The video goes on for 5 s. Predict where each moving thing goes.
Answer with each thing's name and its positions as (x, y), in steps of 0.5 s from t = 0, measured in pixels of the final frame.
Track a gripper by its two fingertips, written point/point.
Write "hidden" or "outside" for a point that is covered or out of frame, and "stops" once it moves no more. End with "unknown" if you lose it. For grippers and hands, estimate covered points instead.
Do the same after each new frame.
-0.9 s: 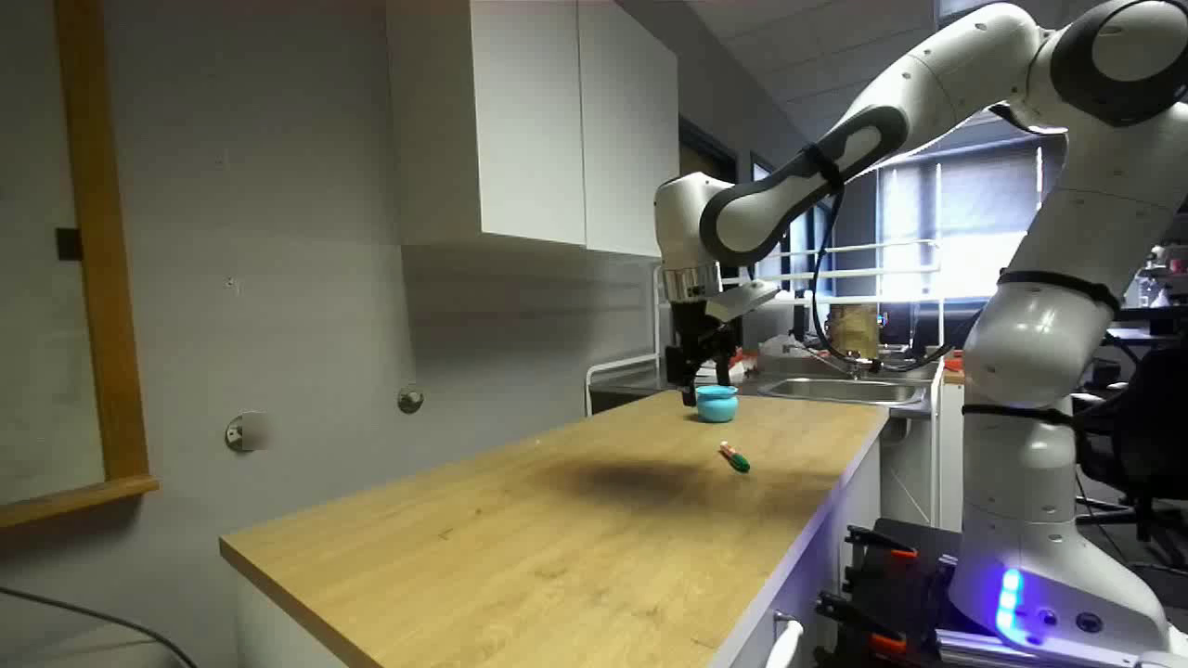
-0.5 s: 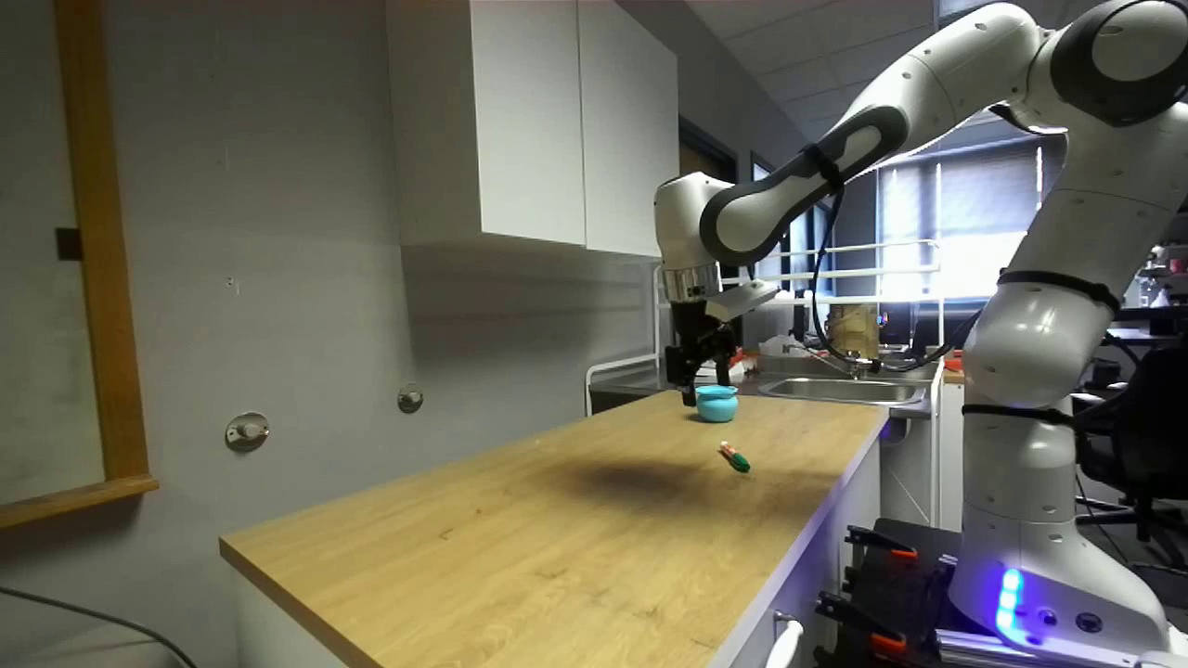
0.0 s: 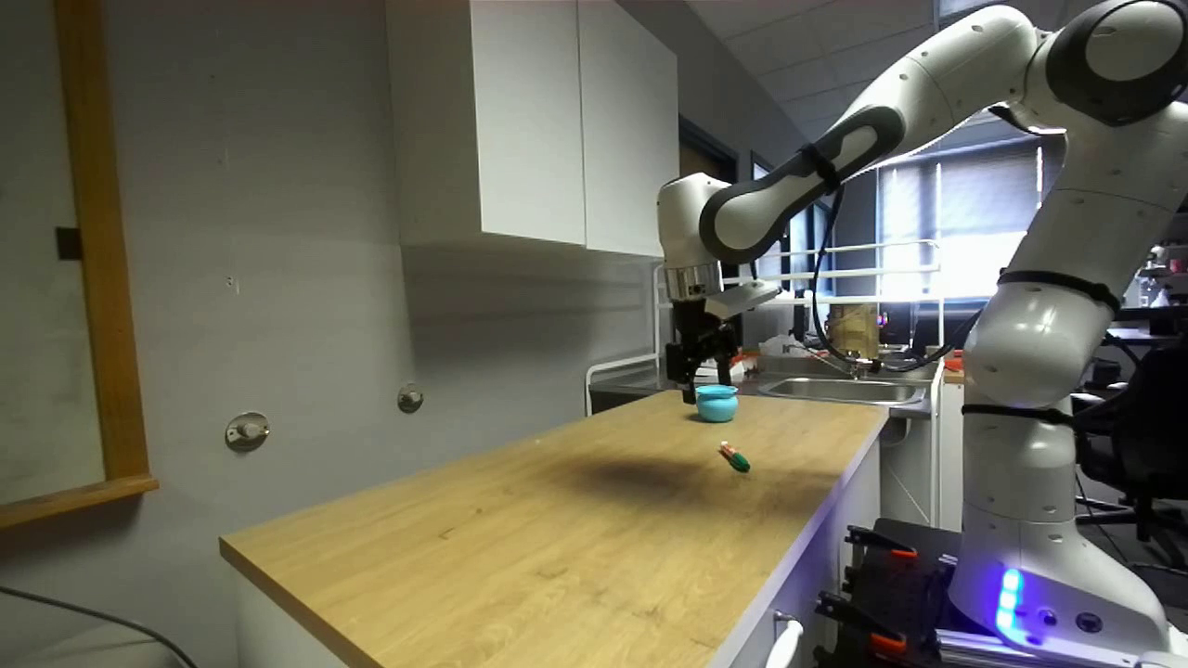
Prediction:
marker with green cap: (733, 456) (733, 456) (733, 456) (733, 456) (733, 456) (733, 456) (733, 456) (722, 458) (717, 453) (718, 413) (722, 364)
gripper: (723, 383)/(690, 400) (726, 396)/(687, 404) (736, 423)/(691, 425) (749, 431)/(701, 433) (747, 442)/(699, 443) (747, 449)/(700, 453) (744, 455)/(702, 457) (727, 457)/(712, 458) (724, 455)/(714, 456) (723, 418)/(713, 418) (730, 359)/(721, 358)

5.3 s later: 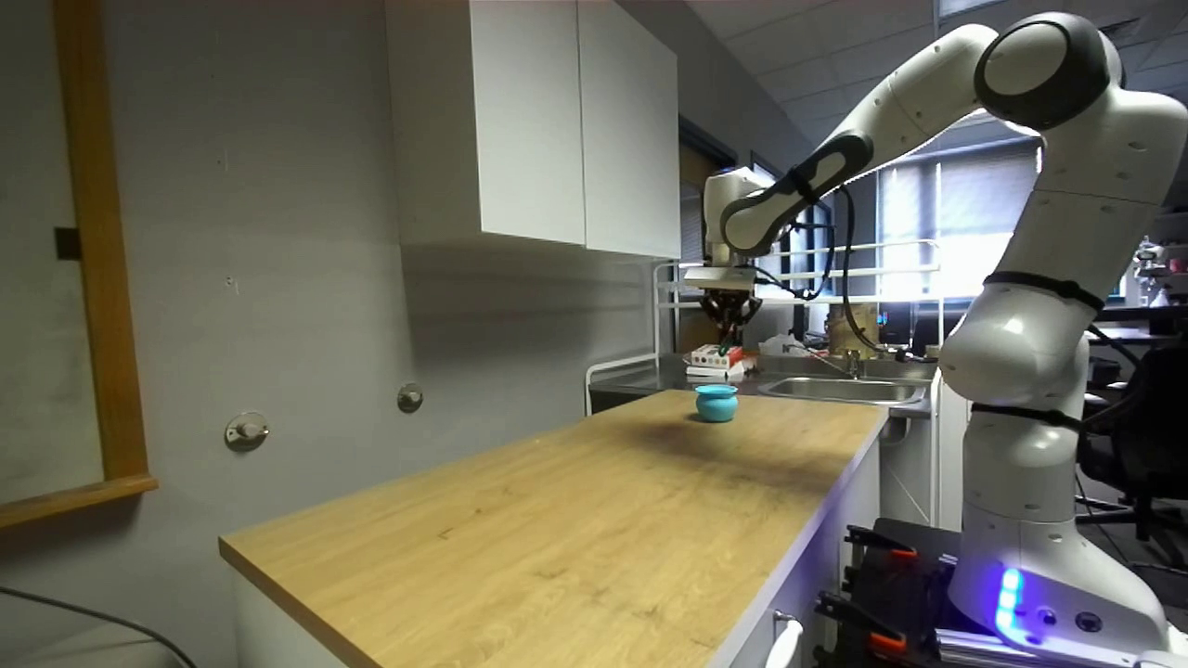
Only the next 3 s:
marker with green cap: (726, 340) (729, 340) (728, 353) (723, 369) (717, 381) (713, 384) (715, 392)
gripper: (736, 337)/(728, 336) (742, 326)/(734, 326) (738, 343)/(731, 344) (733, 355)/(727, 356) (723, 371)/(717, 372) (719, 371)/(712, 373) (726, 358)/(704, 364)

